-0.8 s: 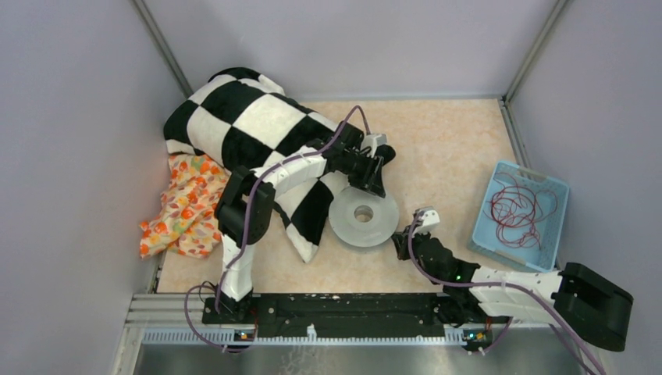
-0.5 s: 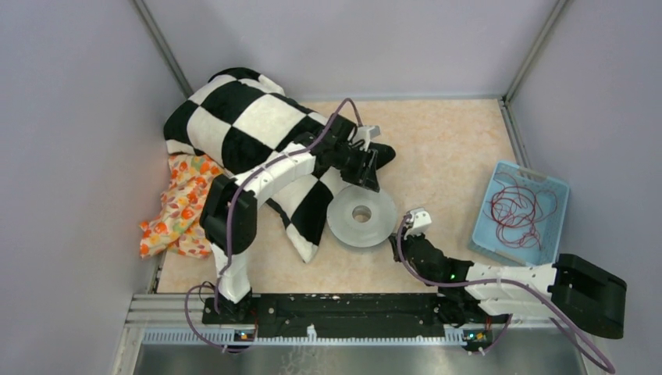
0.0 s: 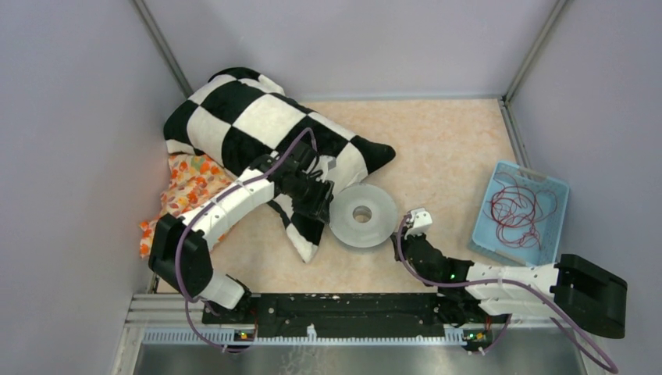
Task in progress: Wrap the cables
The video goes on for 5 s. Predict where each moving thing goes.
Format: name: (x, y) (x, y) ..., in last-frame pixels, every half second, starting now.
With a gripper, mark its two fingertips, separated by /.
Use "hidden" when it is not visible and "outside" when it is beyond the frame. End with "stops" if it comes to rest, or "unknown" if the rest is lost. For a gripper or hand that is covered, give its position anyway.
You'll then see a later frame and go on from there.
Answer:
grey plastic spool: (363, 215) (363, 215) (364, 215) (366, 213) (374, 203) stops
robot's left gripper: (317, 218)/(329, 222) (319, 240)/(330, 243) (327, 241)/(338, 245) (340, 244)/(349, 248) (353, 236)/(362, 240) (359, 232)/(367, 237) (363, 228)/(371, 232) (384, 215)/(391, 219) (393, 193)/(401, 199) (349, 179)/(361, 182) (336, 206)/(354, 210)
robot's right gripper: (391, 233)/(392, 233) (391, 233)/(391, 233) (392, 233)/(392, 233) (391, 233)/(391, 233) (381, 232)/(386, 231) (384, 228)/(407, 225) (405, 209)/(437, 210) (416, 198)/(451, 202) (426, 188)/(462, 194) (415, 176)/(449, 179) (419, 179)/(452, 184)

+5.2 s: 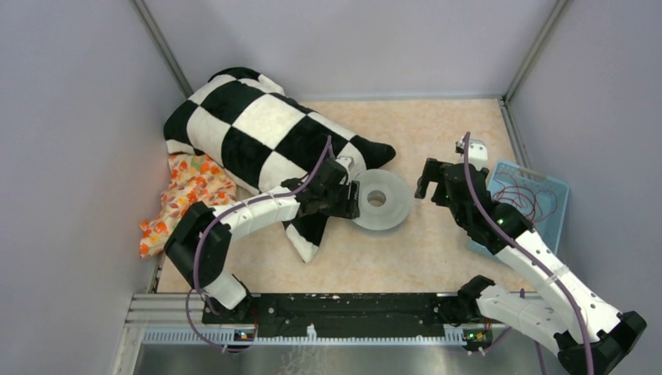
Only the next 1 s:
grey plastic spool: (376, 201) (406, 195) (432, 191)
robot's left gripper: (341, 211)/(358, 214) (373, 201)/(389, 206) (394, 179)/(409, 187)

